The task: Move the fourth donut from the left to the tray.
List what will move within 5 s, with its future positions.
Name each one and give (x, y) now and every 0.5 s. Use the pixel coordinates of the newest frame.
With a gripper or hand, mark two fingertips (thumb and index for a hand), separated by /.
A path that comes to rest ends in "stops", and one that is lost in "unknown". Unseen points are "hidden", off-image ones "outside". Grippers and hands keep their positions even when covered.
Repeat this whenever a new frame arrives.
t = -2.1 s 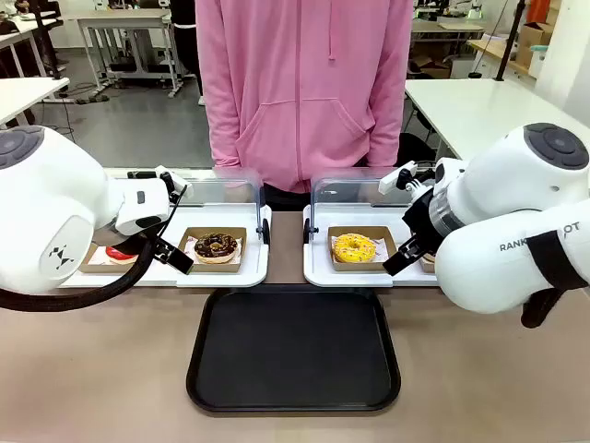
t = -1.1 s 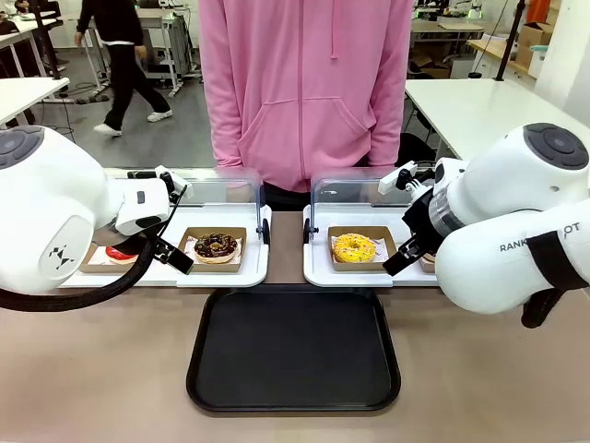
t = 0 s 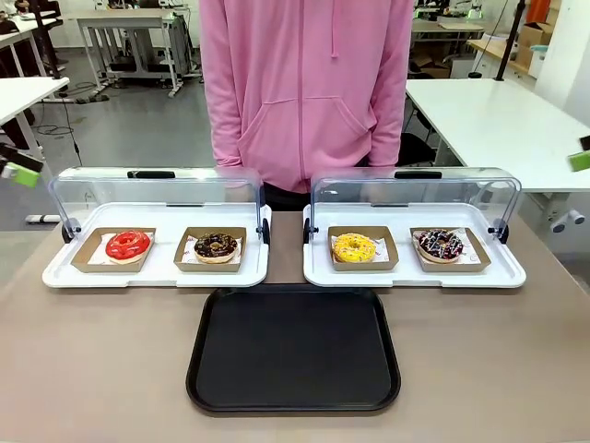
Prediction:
hand on the right: (367, 200)/(373, 213) (367, 200)/(374, 213) (368, 200)/(375, 213) (370, 200)/(376, 213) (370, 200)/(376, 213) (370, 200)/(376, 213) (370, 200)/(376, 213) (370, 200)/(376, 213) (370, 200)/(376, 213) (387, 185)/(393, 199) (453, 127)/(455, 149)
robot's left gripper: (42, 186)/(47, 173) (10, 194)/(24, 179) (9, 187)/(24, 172) stops
robot's right gripper: (578, 148)/(567, 164) outside outside outside stops

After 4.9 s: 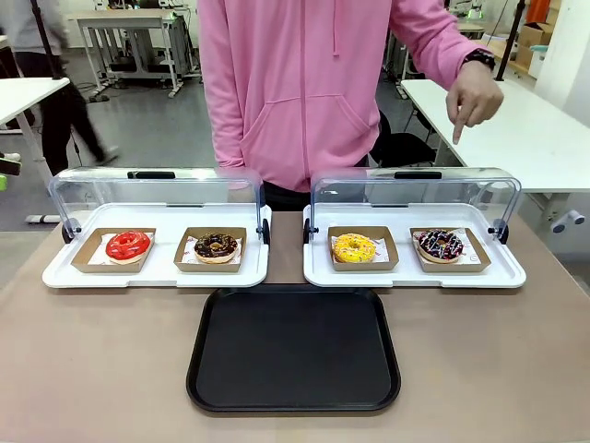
hand on the left: (251, 200)/(244, 213) (248, 200)/(242, 213) (237, 200)/(230, 213) (234, 200)/(228, 213) (249, 200)/(242, 213) stops
hand on the right: (454, 122)/(455, 143) (451, 150)/(455, 174) stops
robot's right gripper: outside outside outside outside outside outside (534, 202)/(557, 240) (509, 218)/(528, 255) (507, 219)/(526, 256) (487, 229)/(500, 265) (473, 238)/(484, 274)

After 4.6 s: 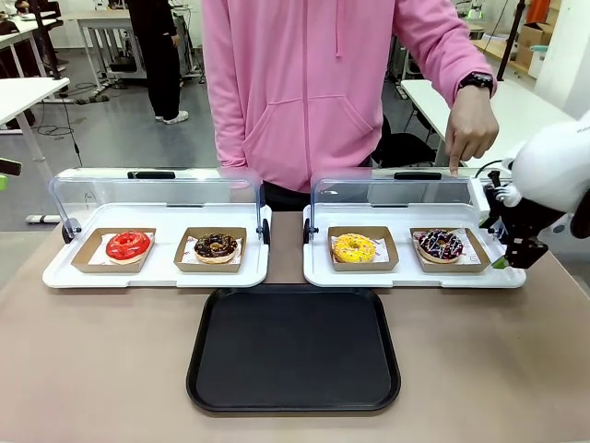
chocolate drizzled donut in paper box: (449, 249) (449, 249) (449, 249) (449, 249) (449, 249) (449, 249) (448, 247) (448, 246) (445, 236) (434, 221) (397, 234)
hand on the right: (448, 153)/(454, 174) (448, 153)/(453, 174) (448, 153)/(453, 174) (448, 153)/(453, 174) (448, 153)/(453, 174) (447, 153)/(453, 174) (447, 153)/(453, 174) (419, 145)/(423, 162) (383, 158)/(387, 170) (370, 199)/(376, 212) (367, 200)/(374, 213)
robot's right gripper: (484, 230)/(496, 267) (472, 241)/(482, 277) (468, 244)/(477, 279) (471, 245)/(479, 279) (469, 260)/(473, 274) (471, 268)/(472, 269) (474, 269)/(474, 269) (475, 269)/(475, 270) (474, 255)/(474, 255) (461, 245)/(461, 246) (428, 262)/(428, 263)

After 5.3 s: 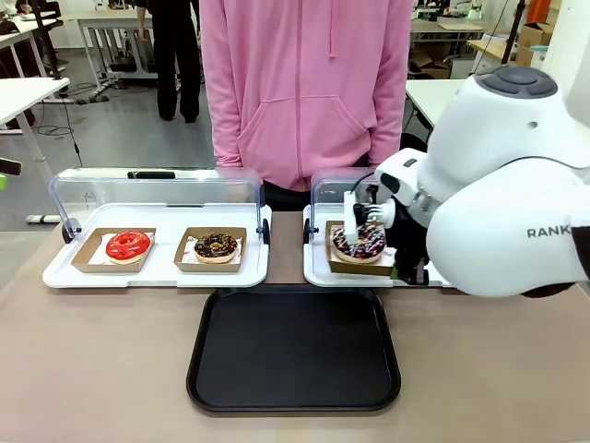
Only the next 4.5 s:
chocolate drizzled donut in paper box: (363, 248) (339, 266) (315, 283) (291, 301) (283, 323) (283, 327) (283, 331) stops
robot's right gripper: (397, 276)/(397, 276) (384, 281)/(384, 282) (355, 288)/(355, 288) (324, 332)/(324, 333) (318, 356)/(318, 357) (316, 368)/(316, 369) (316, 342)/(319, 393) (313, 336)/(313, 371) (321, 311)/(320, 365) (321, 318)/(320, 367)

